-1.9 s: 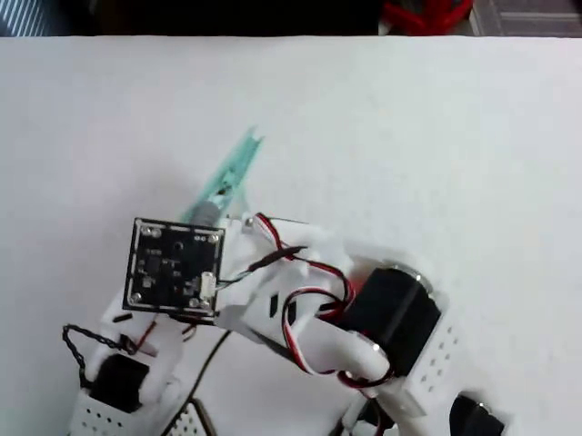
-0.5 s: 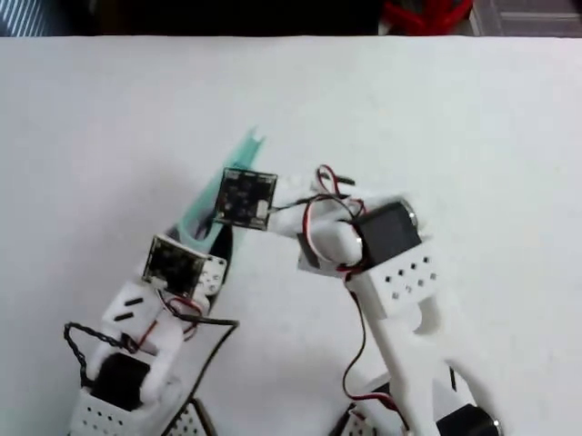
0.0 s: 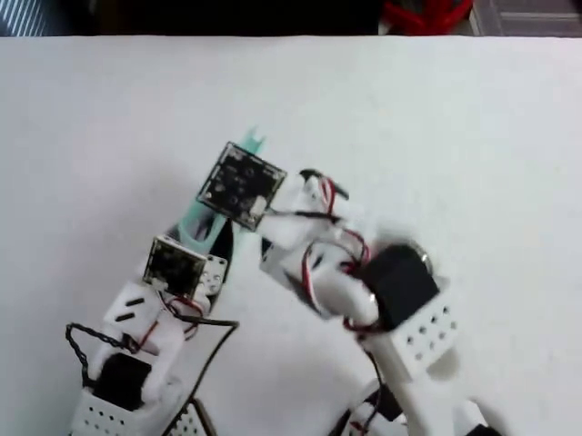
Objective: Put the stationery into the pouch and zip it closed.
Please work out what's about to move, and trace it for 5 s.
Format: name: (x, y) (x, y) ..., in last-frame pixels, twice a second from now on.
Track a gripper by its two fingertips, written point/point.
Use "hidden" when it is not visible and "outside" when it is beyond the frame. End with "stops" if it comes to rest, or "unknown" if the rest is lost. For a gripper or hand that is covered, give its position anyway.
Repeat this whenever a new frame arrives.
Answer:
right gripper: (239, 215)/(265, 173) (233, 212)/(251, 184) (227, 209)/(238, 195) (227, 211)/(233, 202) (232, 221)/(240, 211) (256, 211)/(272, 197) (278, 202)/(308, 173) (254, 224)/(287, 179) (229, 226)/(268, 175) (218, 221)/(256, 174) (230, 206)/(255, 177)

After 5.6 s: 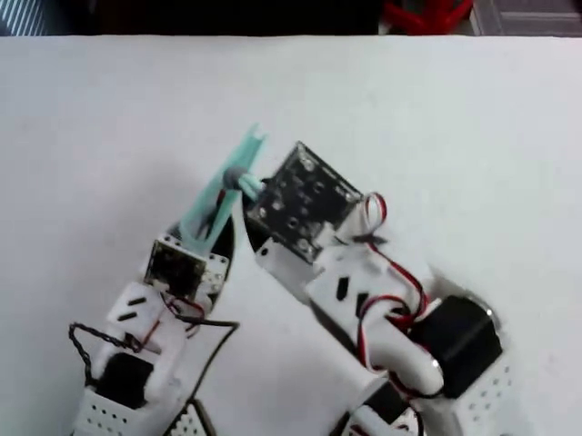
right gripper: (245, 188)/(254, 181) (259, 202)/(268, 190) (250, 227)/(281, 188) (233, 226)/(269, 186) (232, 230)/(273, 186) (233, 231)/(276, 189) (229, 218)/(257, 196) (222, 215)/(254, 191) (218, 215)/(245, 194) (210, 224)/(231, 208) (203, 234)/(217, 223)

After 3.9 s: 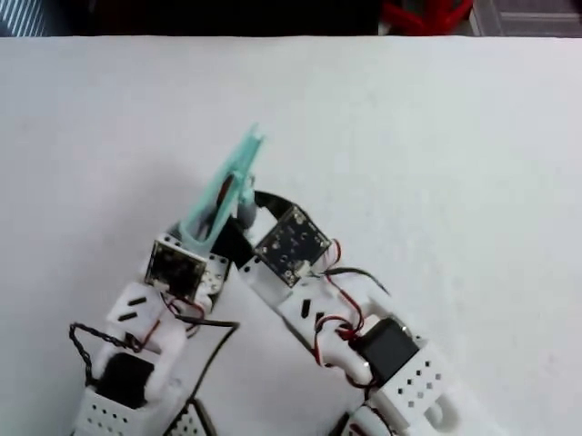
left gripper: (221, 206)/(228, 210) (221, 207)/(228, 210) (221, 207)/(228, 211) (220, 207)/(228, 210) (219, 206)/(226, 209) (217, 205)/(225, 209) (215, 207)/(222, 211) (211, 215)/(219, 218) (208, 221)/(216, 225) stops
right gripper: (219, 213)/(247, 191) (212, 222)/(234, 205) (204, 232)/(220, 220) (203, 238)/(214, 229) (209, 239)/(219, 229) (215, 239)/(224, 229) (219, 228)/(228, 208) (219, 200)/(228, 156) (220, 181)/(229, 121) (229, 199)/(228, 156) (232, 188)/(233, 179)

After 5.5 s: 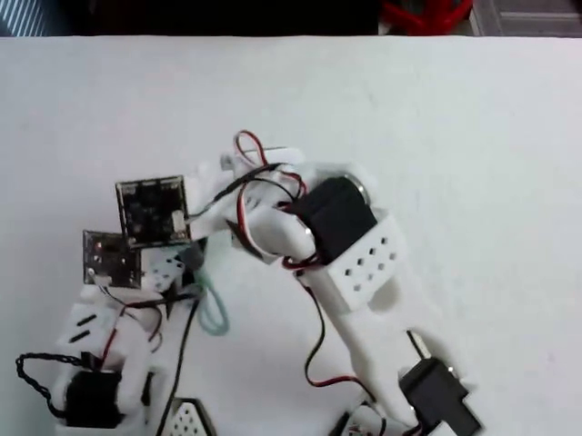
teal mesh zipper pouch: (216, 192) (216, 183) (216, 179) (216, 179) (216, 180) (216, 181) (221, 177) (215, 181) (208, 184) (205, 183) (227, 179)
left gripper: (148, 213)/(208, 230) (101, 217)/(169, 219) (113, 209)/(179, 209) (164, 193)/(224, 199) (174, 191)/(209, 195) (183, 189)/(195, 191) (147, 170)/(158, 173) (103, 164)/(114, 168) (76, 161)/(87, 164) (65, 163)/(76, 166) (60, 171)/(137, 161)
right gripper: (220, 178)/(222, 169) (224, 170)/(226, 161) (226, 167)/(227, 158) (226, 167)/(227, 158) (226, 168)/(227, 159) (226, 169)/(227, 160) (231, 166)/(233, 157) (224, 169)/(226, 160) (215, 173)/(216, 163) (216, 170)/(218, 161) (244, 166)/(246, 157)

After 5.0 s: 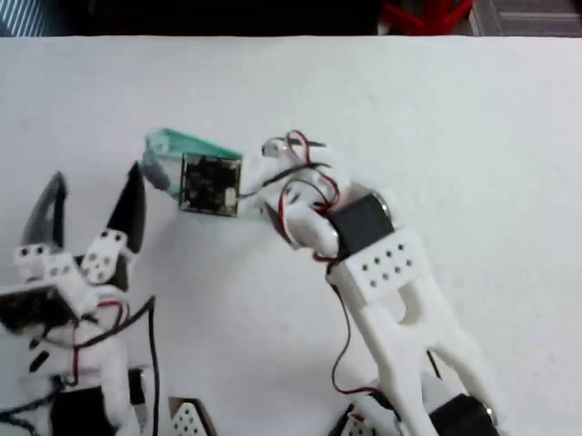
teal mesh zipper pouch: (227, 179) (250, 247) (287, 214) (284, 195) (282, 203) (281, 218) (280, 223) stops
left gripper: (60, 171)/(137, 161) (55, 199)/(130, 191) (105, 223)/(169, 234) (122, 228)/(187, 240) (138, 230)/(201, 245) (153, 232)/(215, 250) (155, 233)/(216, 252) (110, 170)/(133, 175) (107, 163)/(114, 163) (130, 194)/(137, 193) (157, 216)/(164, 216)
right gripper: (244, 166)/(246, 157) (272, 249)/(275, 240) (343, 247)/(345, 239) (316, 244)/(318, 236) (312, 261)/(314, 237) (313, 283)/(316, 240) (346, 259)/(359, 220) (379, 207)/(388, 195) (390, 196)/(398, 195) (388, 213)/(396, 211) (405, 202)/(411, 202)

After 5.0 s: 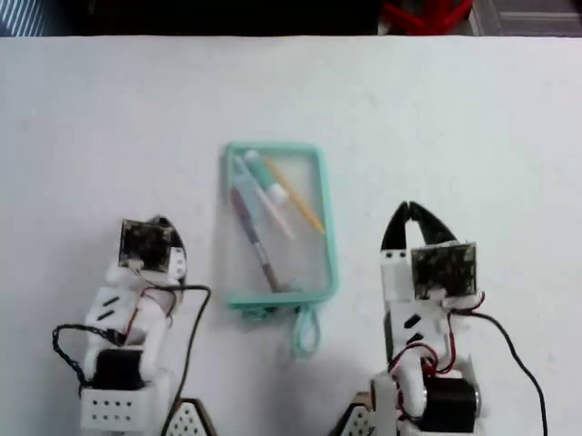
left gripper: (157, 216)/(164, 216) (161, 250)/(168, 252) (162, 273)/(168, 275) (161, 292)/(167, 293) stops
right gripper: (405, 202)/(411, 202) (380, 239)/(387, 239) (367, 269)/(374, 268) (368, 295)/(375, 294) stops

